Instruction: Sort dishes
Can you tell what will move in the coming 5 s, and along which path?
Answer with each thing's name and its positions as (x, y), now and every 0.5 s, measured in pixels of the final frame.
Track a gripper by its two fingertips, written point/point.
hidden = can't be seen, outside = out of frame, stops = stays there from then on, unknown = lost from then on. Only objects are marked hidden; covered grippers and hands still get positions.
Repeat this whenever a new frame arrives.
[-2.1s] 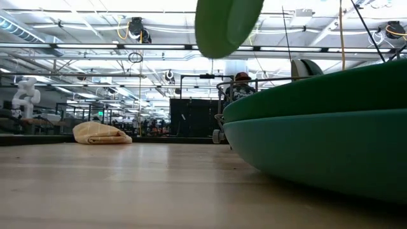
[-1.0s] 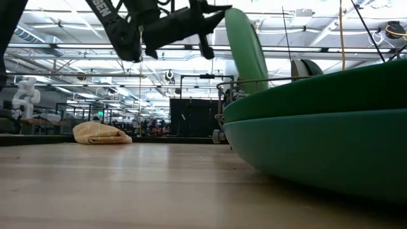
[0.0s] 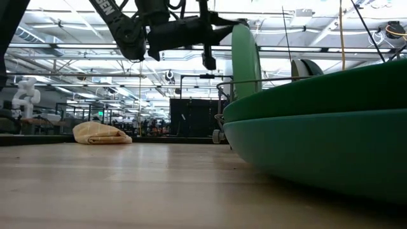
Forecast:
light green plate: (247, 69) (249, 67) (251, 72) (248, 83) (245, 88) (245, 88) (243, 94) (239, 96) (236, 95) stops
robot's left gripper: (240, 24)/(240, 23) (240, 20)/(240, 19) (241, 25)/(241, 24) (242, 39)/(243, 36) (242, 48)/(243, 41) (245, 52)/(248, 34) (244, 73)/(250, 57) (230, 86)/(237, 76) (214, 80)/(219, 72) (198, 55)/(201, 43) (225, 12)/outside

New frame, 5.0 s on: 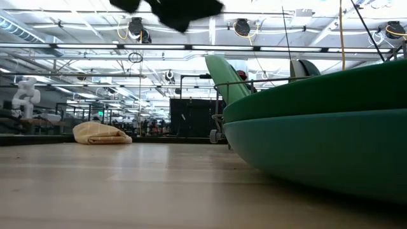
dark green plate: (356, 105) (356, 105) (362, 107) (338, 79) (313, 51) (289, 28) (270, 26) (251, 24) (247, 35) (261, 61) (259, 67)
large teal plate: (356, 153) (356, 153) (361, 153) (348, 152) (335, 151) (324, 150) stops
robot's left gripper: (225, 12)/outside (264, 97)/(228, 102) (275, 113)/(258, 119) (255, 131)/(250, 132) outside outside outside outside outside (246, 10)/(246, 10) (247, 14)/(247, 14)

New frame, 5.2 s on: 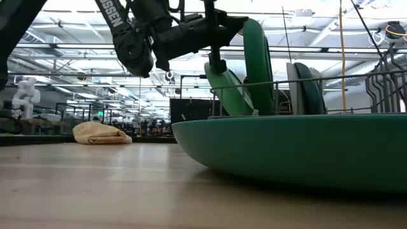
dark green plate: (258, 70) (257, 78) (256, 84) (254, 77) (249, 84) (252, 88) (256, 90) (259, 92) stops
robot's left gripper: (246, 19)/(246, 18) (248, 31)/(248, 29) (247, 40)/(248, 24) (244, 29)/(245, 6) (240, 47)/(246, 28) (245, 52)/(254, 34) (243, 49)/(252, 33) (247, 43)/(256, 26) (261, 12)/outside (257, 31)/(257, 31) (255, 40)/(256, 39)

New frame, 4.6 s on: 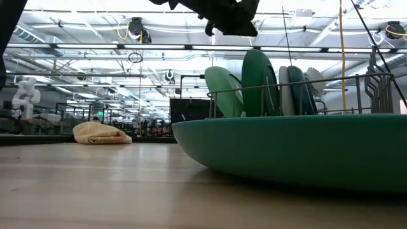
dark green plate: (259, 92) (259, 92) (254, 95) (257, 95) (251, 99) (246, 102) stops
large teal plate: (324, 150) (324, 150) (324, 150) (324, 150) (324, 150) (324, 150) (324, 150) (314, 133) (288, 90) (262, 48) (221, 1)
robot's left gripper: (256, 34)/(257, 33) (252, 44)/(254, 43) (233, 55)/(235, 56) (257, 35)/(258, 35) (236, 70)/(238, 71) (245, 45)/(246, 45) (184, 95)/(169, 95) (195, 103)/(163, 111) (224, 160)/(197, 183) (212, 102)/(210, 103) outside

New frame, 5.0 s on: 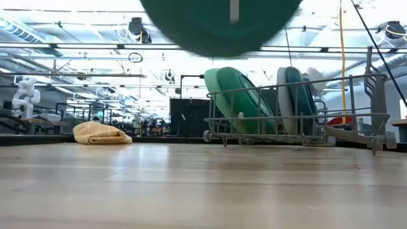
large teal plate: (221, 1) (215, 6) (240, 39) (258, 67) (263, 83) (263, 87) (263, 88) (261, 87) (258, 86) (257, 89) (256, 99)
robot's left gripper: outside outside outside (244, 27)/(244, 26) (258, 42)/(258, 41) (257, 37)/(257, 36) (258, 51)/(259, 50) (258, 57)/(262, 47) (255, 49)/(261, 28) (245, 51)/(254, 33) (239, 45)/(253, 32)

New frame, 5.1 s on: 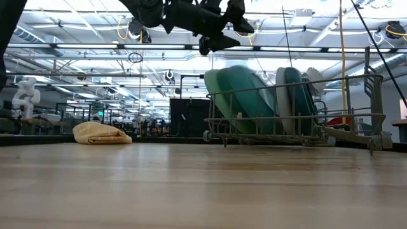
wire dish rack: (295, 114) (295, 114) (295, 114) (295, 114) (295, 114) (295, 114) (298, 115) (301, 115) stops
robot's left gripper: (239, 44)/(253, 31) (230, 13)/(240, 1) outside (159, 0)/(159, 0) (135, 36)/(135, 36) (121, 51)/(121, 51) (106, 52)/(106, 52) (104, 58)/(104, 58) stops
robot's right gripper: outside outside outside outside (310, 22)/(310, 22) (315, 43)/(315, 43) (325, 51)/(325, 51) (327, 48)/(327, 48) stops

